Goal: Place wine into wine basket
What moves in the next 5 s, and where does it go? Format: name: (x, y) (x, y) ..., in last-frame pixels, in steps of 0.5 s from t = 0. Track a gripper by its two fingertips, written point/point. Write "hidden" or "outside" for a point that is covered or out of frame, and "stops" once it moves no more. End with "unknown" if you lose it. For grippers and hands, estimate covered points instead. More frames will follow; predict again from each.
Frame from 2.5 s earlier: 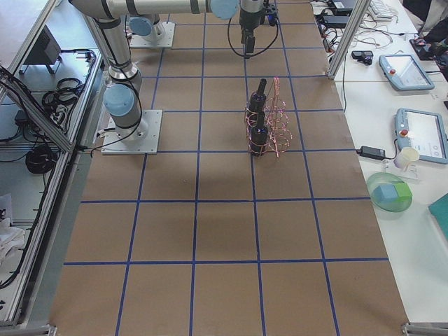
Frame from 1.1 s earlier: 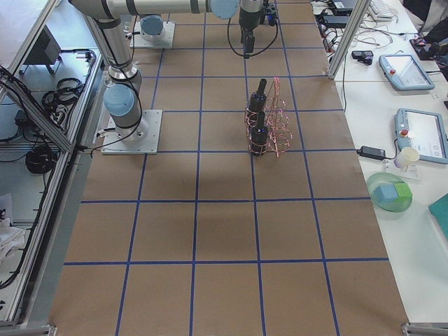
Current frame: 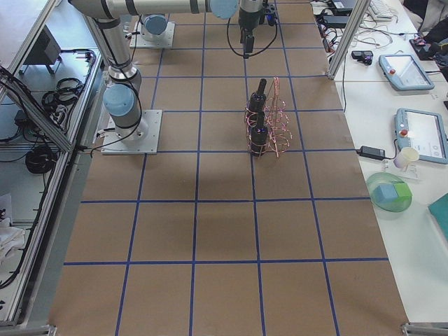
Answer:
dark wine bottle: hidden hidden hidden hidden hidden hidden hidden (238, 15) (230, 25) (227, 35) (226, 44)
robot's left gripper: outside outside outside outside outside outside outside outside (228, 7)/(231, 10) (222, 18)/(225, 22) (223, 28)/(227, 31)

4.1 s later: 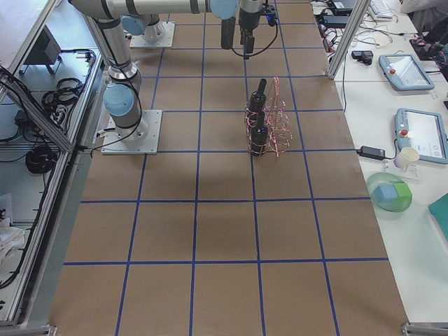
dark wine bottle: (228, 27) (227, 37) (226, 46) (225, 49) (224, 50) (223, 51) (222, 53) stops
robot's left gripper: (226, 9)/(229, 12) (221, 21)/(225, 24) (223, 29)/(227, 32) (222, 33)/(226, 35) (221, 34)/(225, 37) (221, 35)/(224, 38) (220, 35)/(224, 38) (219, 37)/(223, 40) (219, 28)/(228, 37) outside/(239, 7) outside
robot's right gripper: (243, 45)/(246, 59) (243, 45)/(246, 59) (242, 45)/(246, 59) (242, 45)/(245, 59) (242, 45)/(245, 59) (242, 45)/(245, 59) (241, 44)/(245, 57) (240, 41)/(244, 55) (241, 43)/(244, 57) (242, 41)/(245, 55) (237, 28)/(239, 41)

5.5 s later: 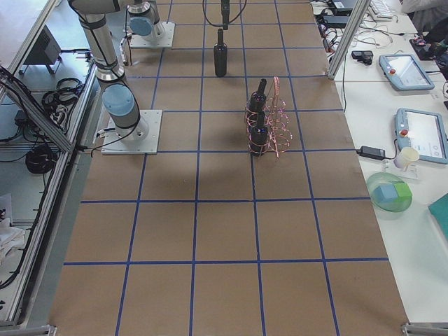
dark wine bottle: (221, 55) (221, 55) (221, 55) (221, 55) (221, 55) (221, 55) (221, 55) (223, 55) (225, 55) (228, 55) (230, 61)
robot's right gripper: (226, 19)/(226, 30) (223, 22)/(222, 33) (222, 31)/(221, 42) (220, 31)/(219, 42) (220, 33)/(220, 42) (220, 35)/(220, 41) (221, 35)/(220, 41) (221, 35)/(221, 42) (222, 37)/(222, 41) (226, 37)/(226, 41) (234, 38)/(235, 42)

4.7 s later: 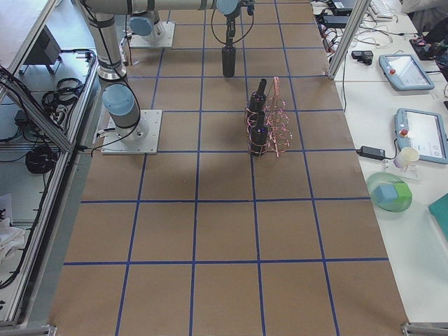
dark wine bottle: (229, 55) (230, 64) (231, 74) (235, 83) (247, 88) (254, 92) (258, 96) (259, 99) (259, 102) (259, 105) (259, 107)
robot's right gripper: (229, 38)/(230, 42) (235, 38)/(236, 43) (233, 46)/(234, 51) (236, 61)/(238, 66) (248, 64)/(251, 69) (258, 68)/(262, 73) (261, 74)/(265, 79) (262, 79)/(266, 84) (262, 79)/(266, 84) (262, 81)/(266, 87) (262, 85)/(266, 90)

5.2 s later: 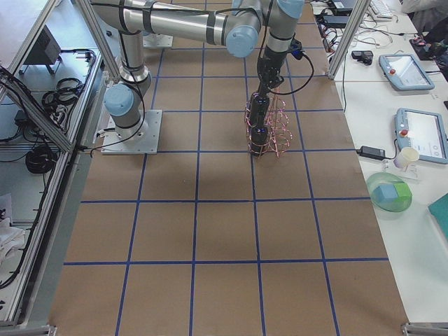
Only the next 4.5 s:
dark wine bottle: (259, 108) (259, 109) (260, 111) (260, 113) (259, 114) stops
robot's right gripper: (263, 87)/(267, 92) (263, 89)/(267, 95) (263, 91)/(267, 97) (263, 93)/(267, 99) (261, 95)/(265, 101) (259, 97)/(263, 102) (257, 98)/(261, 104) (255, 93)/(262, 104) (250, 71)/(259, 86) (245, 45)/(248, 60)

